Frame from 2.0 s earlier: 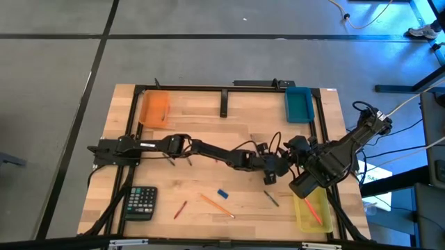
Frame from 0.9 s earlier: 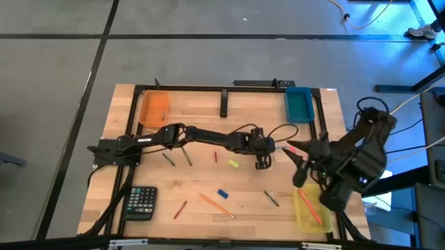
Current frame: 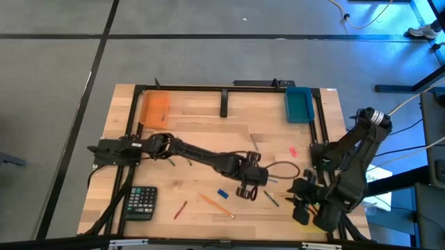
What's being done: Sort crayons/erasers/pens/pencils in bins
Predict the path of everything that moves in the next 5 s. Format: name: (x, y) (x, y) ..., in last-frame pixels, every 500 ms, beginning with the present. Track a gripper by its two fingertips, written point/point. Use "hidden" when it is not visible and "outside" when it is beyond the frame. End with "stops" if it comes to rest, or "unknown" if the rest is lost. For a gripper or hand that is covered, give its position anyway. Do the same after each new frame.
blue pencil: (259, 176) hidden hidden hidden hidden hidden hidden hidden hidden hidden (311, 210)
robot's left gripper: (256, 175)/(256, 176) (258, 185)/(258, 186) (258, 185)/(258, 186) (259, 189)/(259, 190) (260, 184)/(259, 187) (252, 173)/(250, 178) (252, 169)/(250, 174) (247, 164)/(245, 168) (251, 170)/(250, 174) (247, 164)/(245, 168) (238, 150)/(236, 154)
robot's right gripper: (285, 198)/(287, 191) (266, 193)/(268, 186) (262, 190)/(264, 184) (262, 196)/(263, 191) (266, 191)/(266, 190) (296, 187)/(297, 186) (324, 208)/(325, 207) (319, 209)/(321, 207) (314, 212)/(320, 208) (277, 177)/(283, 172) (250, 153)/(254, 147)

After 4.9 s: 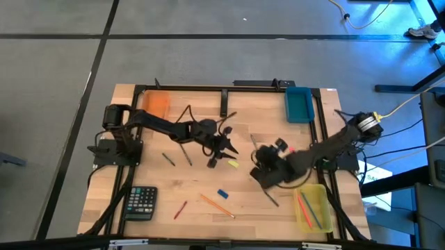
robot's left gripper: (238, 154)/(236, 158) (236, 139)/(234, 143) (232, 129)/(230, 132) (238, 116)/(236, 120) (243, 124)/(241, 128) (244, 136)/(243, 141) (237, 156)/(235, 160) (219, 182)/(215, 185) (207, 193)/(203, 196) (207, 199)/(203, 202) (207, 205)/(202, 210)
robot's right gripper: (255, 155)/(260, 150) (245, 140)/(247, 134) (244, 126)/(245, 120) (244, 121)/(245, 115) (249, 118)/(251, 112) (248, 129)/(250, 123) (247, 134)/(248, 129) (247, 143)/(250, 138) (251, 145)/(255, 140) (245, 154)/(249, 149) (228, 172)/(231, 165)

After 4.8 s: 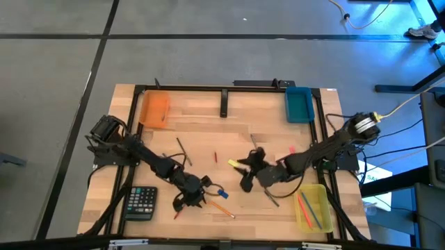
orange pencil: (218, 206) (218, 206) (218, 206) (218, 206) (218, 206) (218, 206) (218, 206) (221, 203) (225, 198) stops
robot's left gripper: (206, 204)/(202, 207) (208, 203)/(202, 210) (207, 203)/(202, 209) (211, 198)/(206, 205) (212, 194)/(208, 201) (211, 194)/(208, 199) (212, 192)/(210, 197) (213, 191)/(211, 194) (213, 192)/(213, 192) stops
robot's right gripper: (233, 168)/(237, 162) (224, 175)/(227, 168) (224, 174)/(228, 168) (225, 177)/(229, 170) (225, 176)/(229, 170) (225, 177)/(229, 171) (225, 178)/(229, 172) (226, 180)/(230, 174) (227, 182)/(230, 175) (226, 183)/(230, 176) (220, 186)/(223, 180)

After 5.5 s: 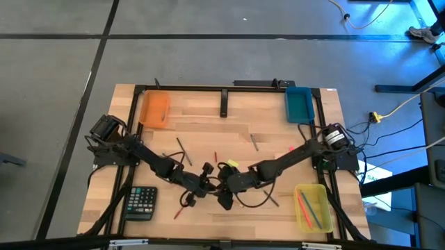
orange pencil: (227, 197) (227, 198) (227, 199) (227, 199) (228, 199) (228, 201) hidden hidden (193, 194) (188, 194) (188, 193)
robot's left gripper: (216, 189)/(216, 190) (216, 190)/(216, 190) (217, 190)/(216, 190) (217, 190)/(217, 190) (218, 191)/(218, 191) (218, 193)/(217, 193) (218, 193)/(217, 193) (213, 189)/(212, 190) (206, 179)/(202, 183) (188, 186)/(183, 190) (187, 186)/(183, 189)
robot's right gripper: (214, 195)/(216, 189) (213, 196)/(215, 191) (213, 197)/(215, 192) (213, 197)/(215, 192) (214, 200)/(216, 195) (214, 201)/(216, 196) (221, 200)/(224, 195) (222, 192)/(225, 187) (225, 187)/(228, 182) (225, 188)/(228, 182) (225, 184)/(227, 179)

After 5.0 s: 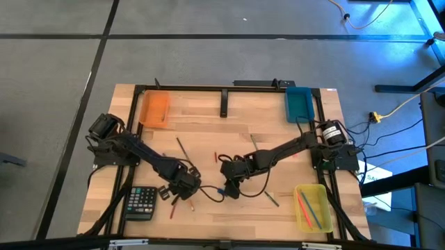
orange pencil: (188, 193) (204, 183) (219, 164) (226, 155) (226, 153) (219, 153) (218, 153) (218, 153) (218, 152) (224, 151) (229, 163)
long red crayon: (174, 209) (169, 207) (166, 206) (163, 205) (160, 205) stops
blue eraser: (222, 192) (222, 192) (232, 183) (236, 179) stops
robot's left gripper: (187, 186)/(183, 189) (201, 179)/(201, 180) (219, 166)/(219, 166) (238, 142)/(238, 142) (232, 134)/(232, 134) (211, 105)/(211, 105) (197, 97)/(197, 97) stops
robot's right gripper: (225, 184)/(227, 179) (232, 174)/(234, 168) (245, 159)/(247, 153) (247, 152)/(249, 147) (246, 143)/(248, 137) (227, 145)/(225, 139) (222, 148)/(218, 144) (224, 152)/(221, 149) (225, 152)/(224, 151) (232, 154)/(232, 153) (237, 151)/(237, 151)

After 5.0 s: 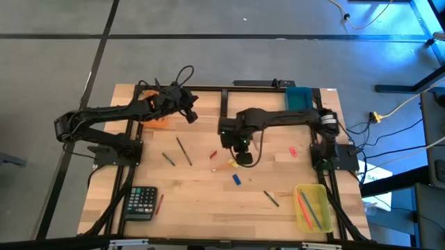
orange pencil: (229, 163) (229, 163) (229, 163) (229, 163) (229, 163) hidden hidden hidden hidden (312, 210) (314, 212)
robot's left gripper: (197, 98)/(198, 98) (203, 99)/(203, 100) (202, 98)/(203, 102) (202, 99)/(203, 102) (202, 98)/(203, 102) (202, 98)/(203, 102) (203, 100)/(204, 103) (214, 106)/(215, 110) stops
robot's right gripper: (237, 151)/(237, 151) (227, 157)/(227, 154) (219, 166)/(217, 159) (216, 172)/(214, 164) (222, 170)/(220, 165) (226, 165)/(225, 165) (234, 160)/(234, 159) (270, 171)/(271, 170) (310, 199)/(311, 198) (306, 206)/(310, 203) (293, 193)/(301, 187)

